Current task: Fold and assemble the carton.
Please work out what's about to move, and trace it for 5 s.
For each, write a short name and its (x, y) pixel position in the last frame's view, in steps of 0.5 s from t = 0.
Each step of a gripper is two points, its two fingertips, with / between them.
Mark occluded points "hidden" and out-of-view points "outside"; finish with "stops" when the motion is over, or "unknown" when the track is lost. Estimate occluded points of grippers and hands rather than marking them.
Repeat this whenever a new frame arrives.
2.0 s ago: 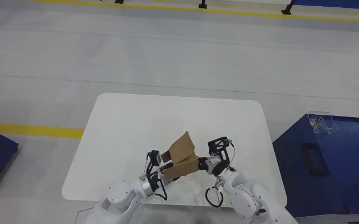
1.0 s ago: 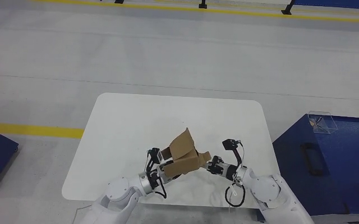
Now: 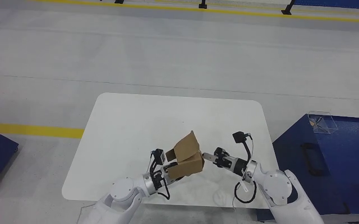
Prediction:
brown cardboard carton: (186, 160) (188, 158) (187, 157) (186, 157) (185, 158) (184, 157) (181, 159) (173, 163) (165, 167) hidden hidden
robot's left gripper: (193, 163)/(193, 163) (194, 162)/(194, 162) (194, 161)/(194, 161) (194, 162)/(194, 161) (193, 163)/(193, 163) (193, 162)/(193, 161) (193, 162)/(193, 161) (189, 163)/(189, 163) (172, 177)/(172, 177) (179, 178)/(174, 175) (194, 180)/(170, 155)
robot's right gripper: (203, 155)/(215, 153) (200, 154)/(214, 152) (201, 151)/(215, 150) (200, 154)/(214, 154) (203, 151)/(215, 151) (249, 132)/(252, 140) (246, 135)/(249, 142) stops

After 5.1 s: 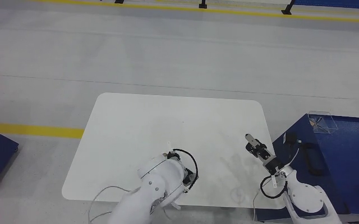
robot's left gripper: (194, 180)/(171, 150) (198, 177)/(188, 140) (198, 177)/(187, 140) (174, 181)/(173, 145) (155, 205)/(162, 170) (161, 198)/(169, 166) (160, 197)/(167, 164) (161, 201)/(169, 168) (162, 199)/(170, 167) (161, 193)/(168, 160) (159, 189)/(162, 156)
robot's right gripper: (246, 135)/(249, 142) (246, 135)/(249, 142) (246, 135)/(249, 142) (229, 139)/(241, 142) (193, 149)/(219, 139) (180, 160)/(205, 146) (177, 160)/(203, 147) (175, 165)/(201, 150) (175, 166)/(201, 151) (178, 157)/(205, 144) (195, 175)/(219, 161)

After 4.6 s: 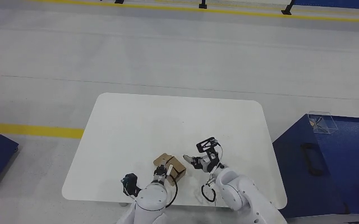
brown cardboard carton: (172, 169) (172, 169) (169, 167) (165, 164) (164, 163) (163, 165) stops
robot's left gripper: (159, 191)/(164, 158) (159, 189)/(162, 156) (159, 189)/(162, 156) (159, 189)/(162, 156) (159, 189)/(162, 156) (166, 173)/(163, 145) (167, 171)/(163, 146) (157, 176)/(147, 161) (159, 178)/(151, 165) (156, 175)/(149, 161) (154, 172)/(146, 158)
robot's right gripper: (183, 157)/(209, 144) (192, 177)/(214, 163) (183, 169)/(207, 157) (178, 157)/(203, 146) (178, 151)/(202, 143) (175, 151)/(201, 139) (176, 150)/(202, 140) (170, 157)/(196, 143) (167, 157)/(193, 143) (165, 158)/(191, 144) (164, 157)/(190, 143)

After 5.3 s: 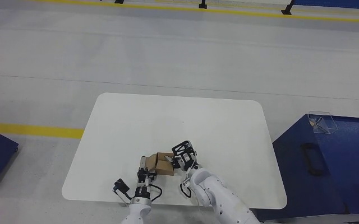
brown cardboard carton: (160, 164) (160, 164) (165, 161) (171, 160) stops
robot's left gripper: (151, 171)/(143, 157) (144, 165)/(132, 153) (150, 159)/(132, 151) (162, 161)/(149, 149) (161, 160)/(145, 151) (174, 167)/(161, 157) (179, 169)/(167, 158) (174, 167)/(176, 154) (164, 169)/(174, 152) (148, 165)/(165, 147) (149, 169)/(170, 151)
robot's right gripper: (164, 157)/(190, 143) (164, 157)/(190, 143) (166, 156)/(191, 142) (183, 147)/(210, 138) (181, 155)/(207, 145) (175, 147)/(201, 138) (183, 140)/(208, 135) (186, 140)/(213, 136) (183, 141)/(209, 137) (181, 144)/(207, 138) (177, 147)/(203, 140)

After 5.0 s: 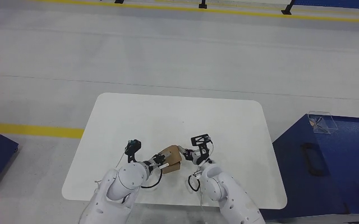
robot's left gripper: (149, 169)/(170, 151) (154, 164)/(169, 150) (158, 165)/(171, 152) (161, 166)/(172, 153) stops

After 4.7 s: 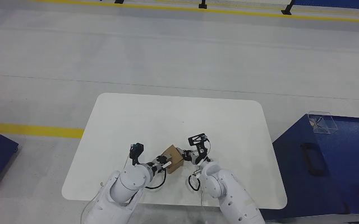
robot's left gripper: (162, 164)/(171, 155) (161, 165)/(170, 155) (160, 164)/(169, 154) (159, 165)/(169, 153) (145, 156)/(164, 142) (139, 148)/(163, 140) (142, 143)/(170, 160) (149, 155)/(173, 176) (156, 154)/(174, 170) (159, 153)/(171, 163) (163, 151)/(178, 161)
robot's right gripper: (176, 149)/(201, 141) (180, 144)/(205, 137) (174, 150)/(200, 141) (174, 150)/(199, 142) (184, 141)/(209, 136) (176, 151)/(199, 140) (171, 149)/(193, 137) (171, 149)/(193, 137) (176, 144)/(199, 135) (181, 141)/(205, 132) (201, 139)/(226, 133)

